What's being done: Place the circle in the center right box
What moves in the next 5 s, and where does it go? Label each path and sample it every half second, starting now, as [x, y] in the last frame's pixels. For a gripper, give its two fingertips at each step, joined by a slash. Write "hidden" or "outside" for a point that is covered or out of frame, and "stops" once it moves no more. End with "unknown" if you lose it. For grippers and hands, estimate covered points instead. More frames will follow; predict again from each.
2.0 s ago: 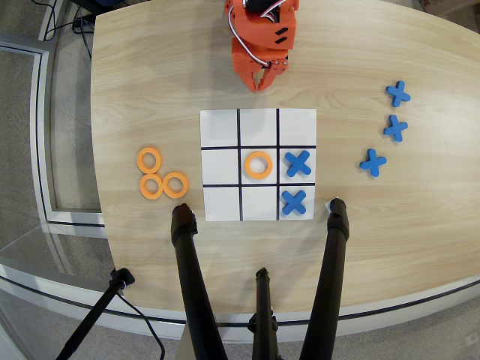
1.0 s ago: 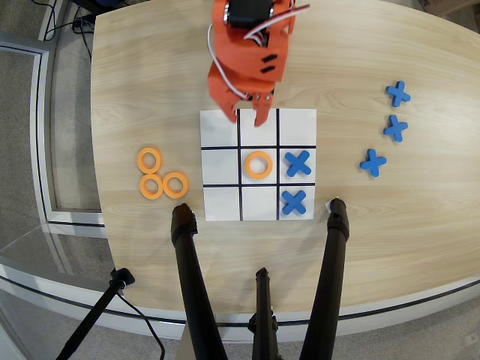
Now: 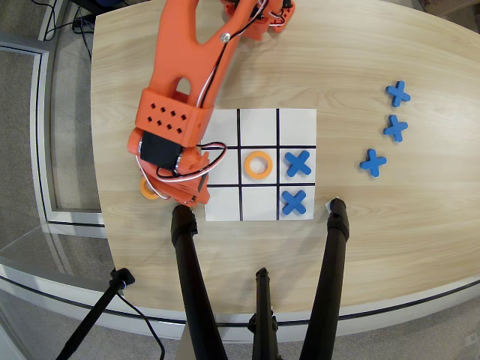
orange ring: hidden hidden hidden hidden hidden hidden hidden [223, 175] [219, 168] [217, 161] hidden
gripper: [180, 188]/[198, 198] [173, 188]/[189, 198] [172, 184]/[188, 194] [176, 184]/[191, 193] [179, 184]/[194, 193] [183, 183]/[185, 184] [191, 188]/[193, 189] [223, 202]/[225, 204] [236, 164]/[239, 165] [226, 163]/[228, 164] [229, 171]/[231, 172]

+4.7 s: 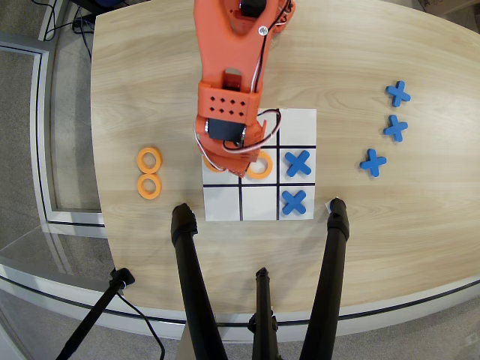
orange ring: [217, 159] hidden hidden hidden hidden hidden [220, 169] stops
gripper: [227, 162]/[229, 163] [228, 173]/[230, 175] [228, 175]/[235, 179] [222, 184]/[231, 189] [214, 162]/[225, 167] [240, 111]/[243, 112] [236, 84]/[236, 84] [205, 69]/[205, 69] [190, 19]/[190, 19] [193, 11]/[193, 11] [192, 14]/[192, 14]

